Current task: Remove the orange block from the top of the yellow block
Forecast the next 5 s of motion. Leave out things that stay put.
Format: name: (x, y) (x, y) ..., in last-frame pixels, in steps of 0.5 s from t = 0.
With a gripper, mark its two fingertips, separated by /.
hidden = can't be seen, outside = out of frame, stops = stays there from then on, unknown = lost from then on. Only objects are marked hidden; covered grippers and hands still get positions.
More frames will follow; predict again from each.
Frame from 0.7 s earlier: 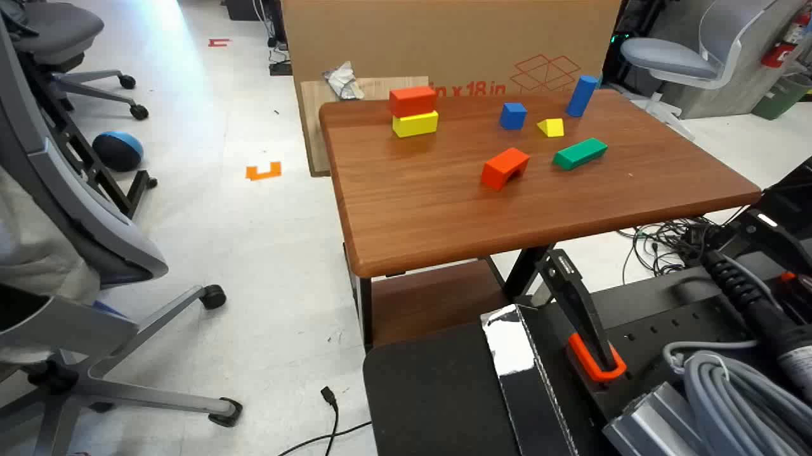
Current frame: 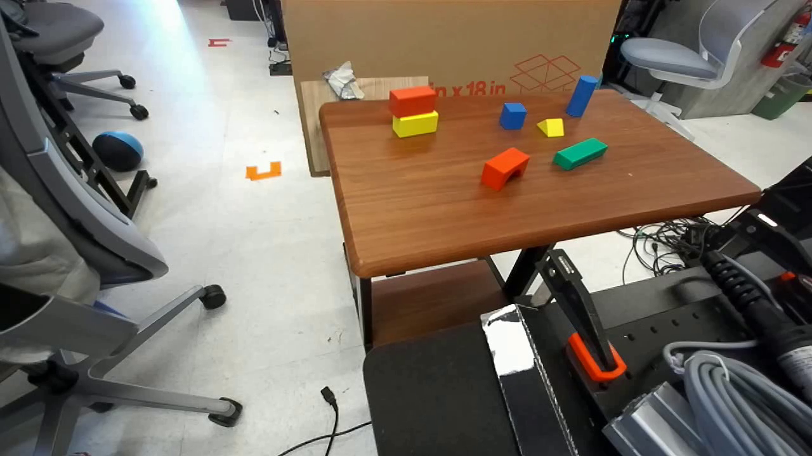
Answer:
gripper: outside outside outside outside outside outside (524, 3)/(456, 3) (472, 42)/(411, 48) (457, 75)/(401, 84) (443, 91)/(395, 101) (440, 95)/(404, 104)

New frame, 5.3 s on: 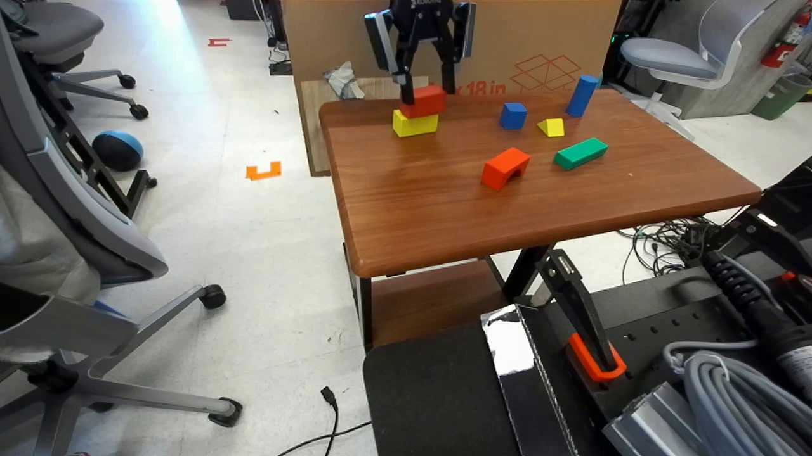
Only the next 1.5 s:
orange rectangular block: (422, 101) (473, 101) (504, 112) (496, 134)
gripper: (447, 95)/(412, 105) (502, 93)/(467, 103) (532, 104)/(498, 112) (521, 129)/(487, 138)

